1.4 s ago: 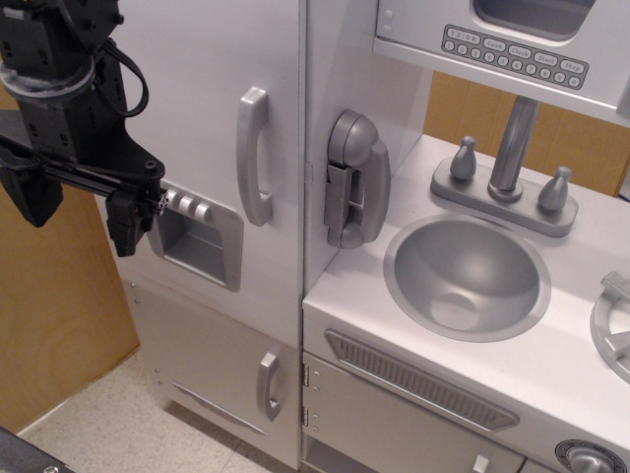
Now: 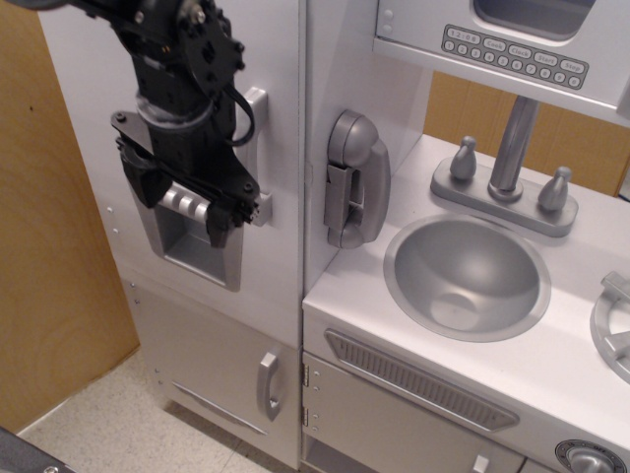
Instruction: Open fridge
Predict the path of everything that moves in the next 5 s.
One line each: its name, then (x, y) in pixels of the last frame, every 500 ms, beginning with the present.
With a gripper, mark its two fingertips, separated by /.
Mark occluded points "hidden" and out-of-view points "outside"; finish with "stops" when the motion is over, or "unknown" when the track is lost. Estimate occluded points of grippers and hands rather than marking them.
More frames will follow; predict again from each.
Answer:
silver upper fridge door with handle and ice dispenser: (191, 150) (191, 150) (191, 150) (191, 150) (188, 152) (169, 162) (157, 168) (157, 168) (157, 168) (138, 174) (119, 181)
black robot gripper: (149, 207)/(218, 247) (196, 195)/(262, 236) (200, 160)/(266, 194) (208, 137)/(259, 164) (222, 153)/(245, 167) (162, 182)/(198, 205) (123, 233)/(187, 273) (231, 276)/(298, 324) (320, 243)/(388, 284) (240, 207)/(310, 243) (159, 170)/(231, 203)

